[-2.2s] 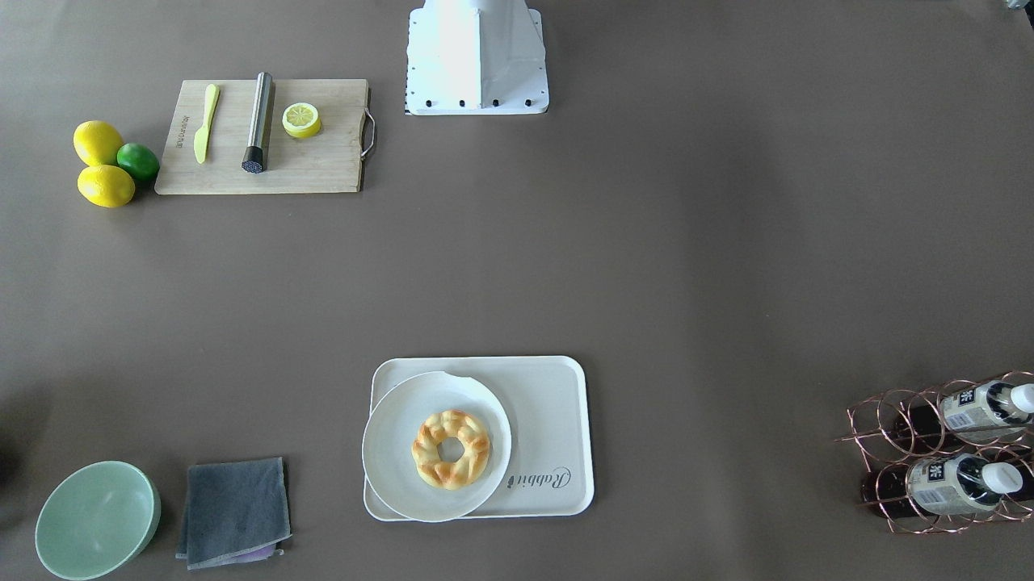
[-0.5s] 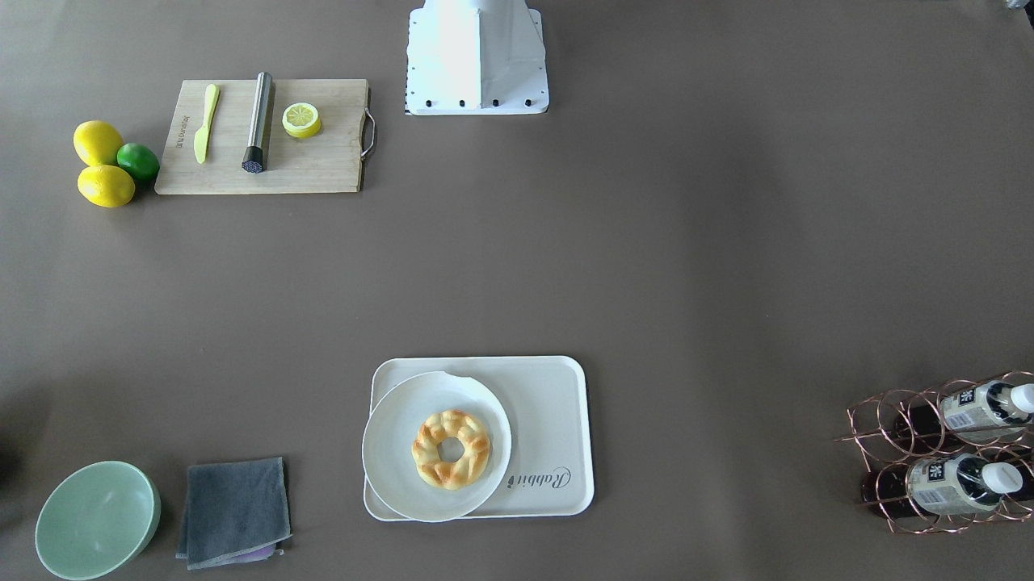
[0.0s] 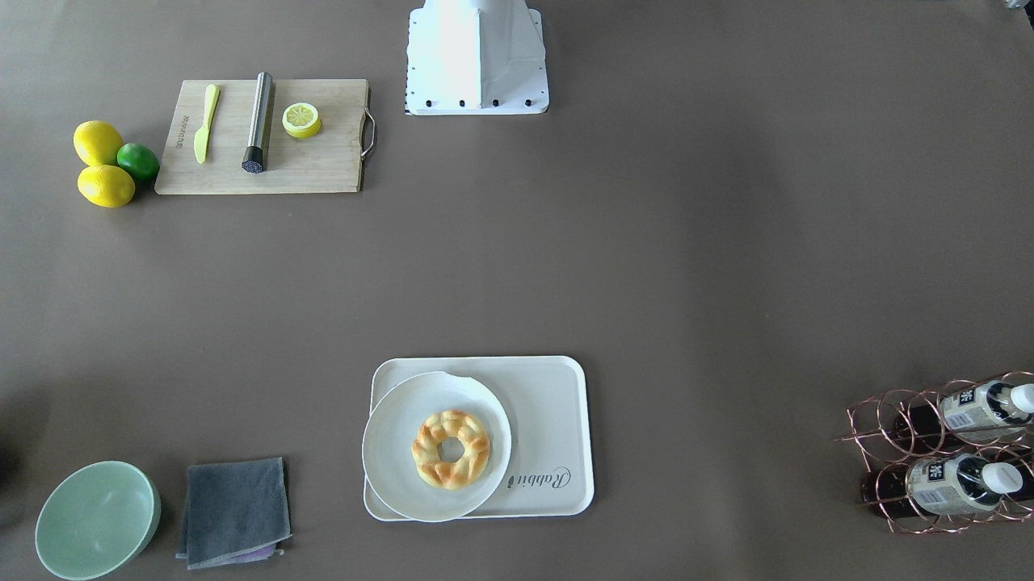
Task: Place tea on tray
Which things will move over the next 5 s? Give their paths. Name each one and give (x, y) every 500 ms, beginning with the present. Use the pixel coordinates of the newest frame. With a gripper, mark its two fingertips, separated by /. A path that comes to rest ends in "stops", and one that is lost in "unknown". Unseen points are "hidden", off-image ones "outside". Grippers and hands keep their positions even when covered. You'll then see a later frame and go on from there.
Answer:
robot's left gripper: outside outside outside outside outside outside outside outside/(1012, 275) outside/(974, 316) outside/(969, 350) outside/(980, 373)

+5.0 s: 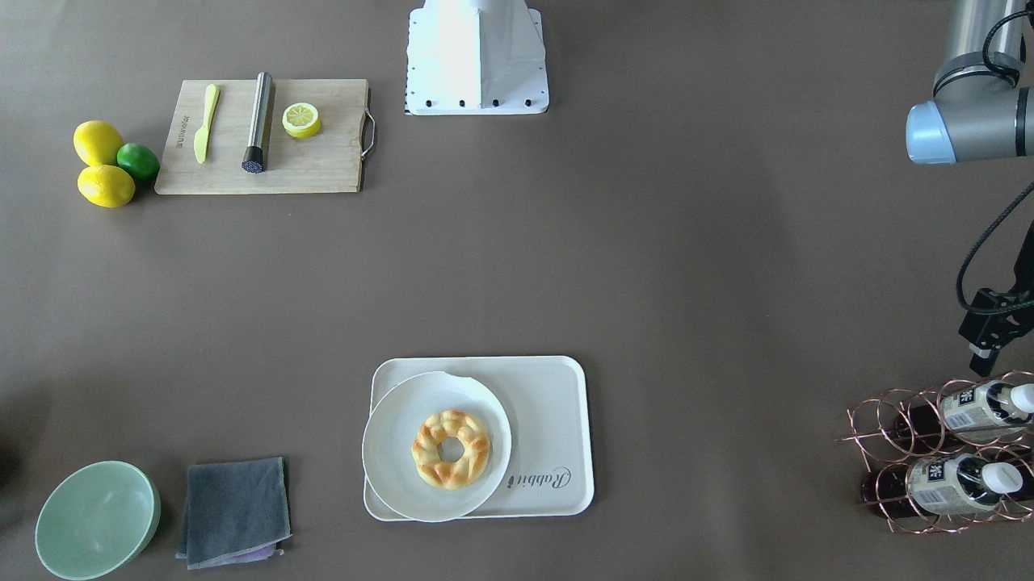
tea bottle with white cap: (963, 415) (963, 415) (963, 415) (963, 414) (976, 405) (989, 396) (1001, 385) (994, 346) (845, 318) (691, 288) (581, 262)
tea bottle with white cap: (939, 486) (939, 486) (939, 486) (939, 486) (943, 494) (946, 502) (950, 510) stops
tea bottle with white cap: (1023, 476) (1023, 476) (1023, 476) (1023, 476) (1020, 465) (1017, 454) (1015, 444) stops
robot's left gripper: outside/(980, 373) outside/(1003, 395) outside/(1008, 405) outside/(1017, 409) outside/(1020, 411) outside outside outside (964, 292)/(939, 296) (736, 252)/(710, 257) (611, 219)/(585, 221)

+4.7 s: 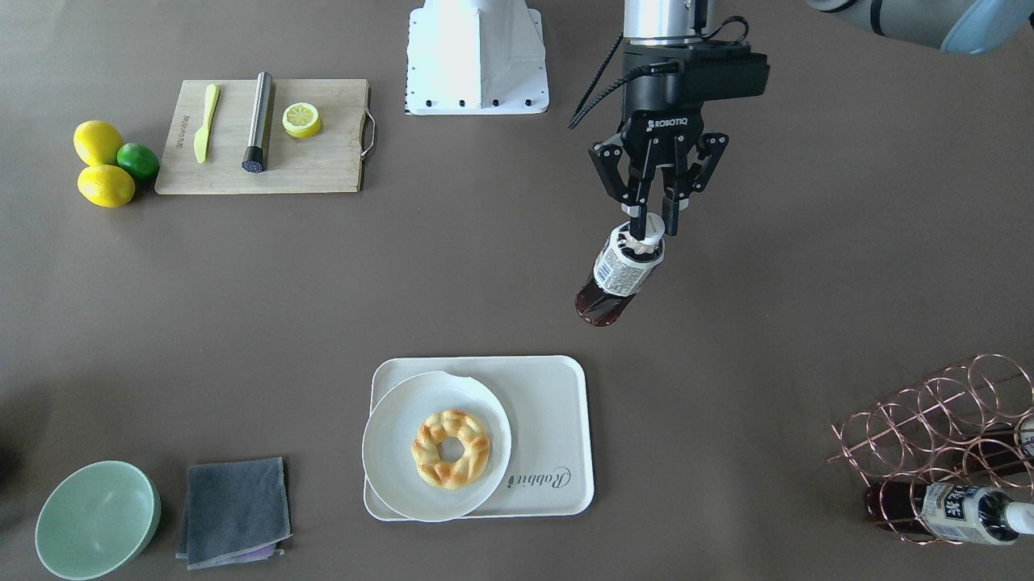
tea bottle with white cap: (620, 273) (548, 254) (482, 237) (475, 237) stops
robot's left gripper: (670, 234)/(643, 238) (564, 208)/(538, 209) (501, 194)/(475, 194) (492, 196)/(468, 196) (489, 194)/(465, 195) (491, 195)/(467, 195) (494, 195)/(469, 195) (517, 174)/(447, 173) (542, 169)/(467, 163) (662, 228)/(583, 218) (769, 271)/(688, 267)

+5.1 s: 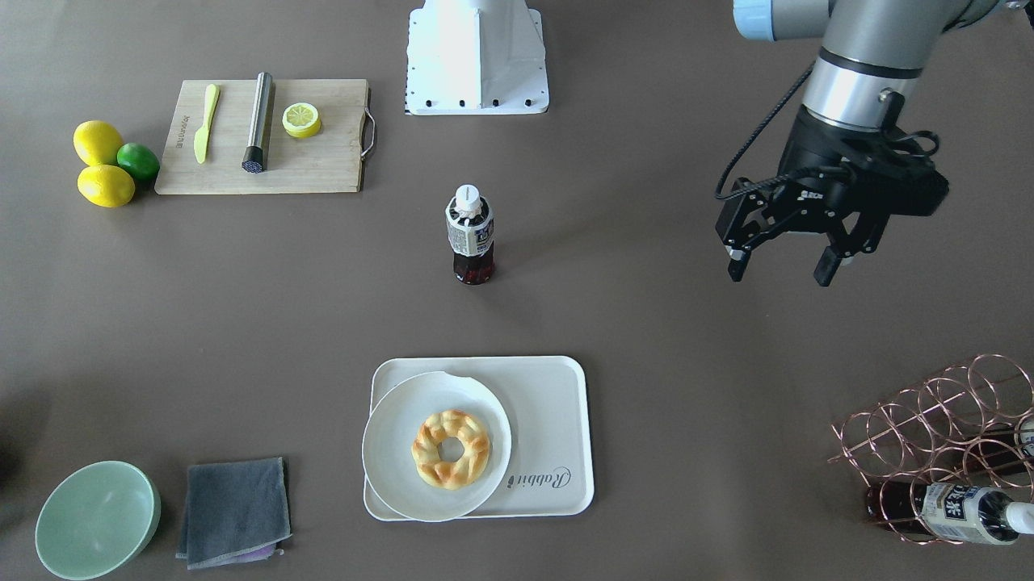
robot's left gripper: (809, 280)/(728, 275) (1015, 281)/(934, 270) outside outside outside outside outside outside stops
robot's right gripper: outside outside outside (166, 253)/(89, 268) (299, 207)/(229, 230) (388, 170)/(316, 187) (417, 174)/(346, 183) (486, 168)/(416, 173) (504, 181)/(436, 186) (510, 198)/(443, 203) (507, 200)/(443, 205)

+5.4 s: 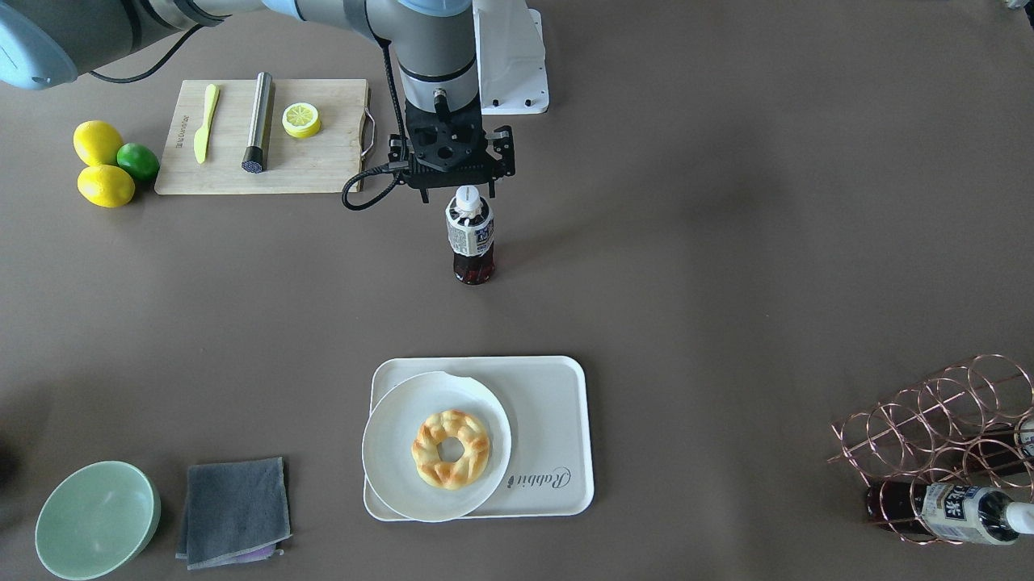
tea bottle with white cap: (470, 237) (470, 237) (470, 237) (474, 239) (488, 245) (502, 251) (521, 297) (543, 369) (548, 398) (546, 408) (550, 409)
robot's right gripper: (491, 196)/(430, 201) (490, 195)/(435, 200) (495, 195)/(444, 199) (487, 200)/(443, 203) (478, 201)/(454, 202) (495, 192)/(468, 192) (561, 268)/(532, 268) (570, 349)/(541, 349) (566, 387)/(539, 387) (569, 386)/(541, 386) (575, 383)/(546, 383)

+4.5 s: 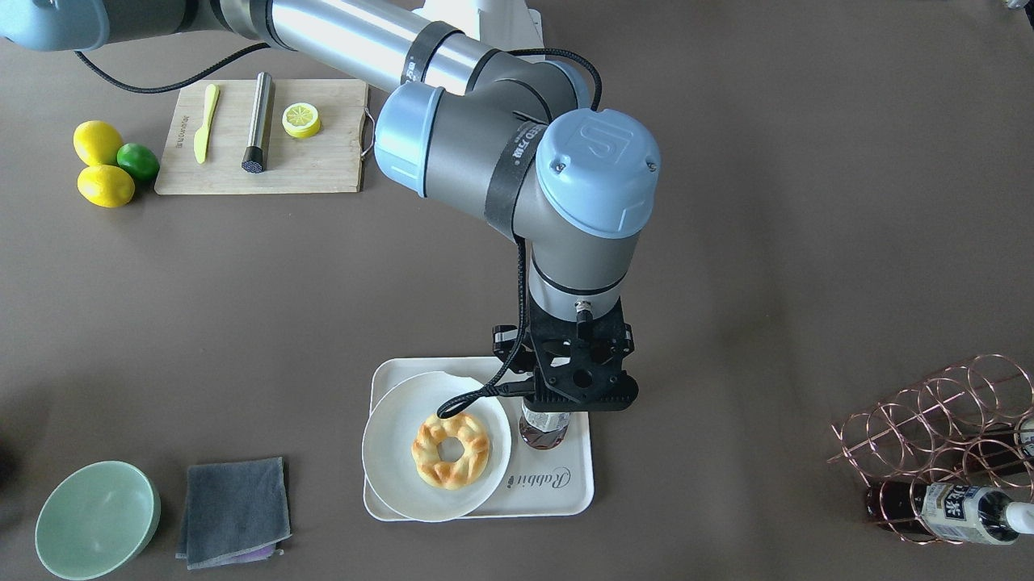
robot's right gripper: (568, 386)/(541, 387) (575, 383)/(546, 383) (600, 378)/(525, 380) (604, 352)/(518, 356) (435, 281)/(343, 285) (145, 244)/(41, 250) outside outside outside outside outside

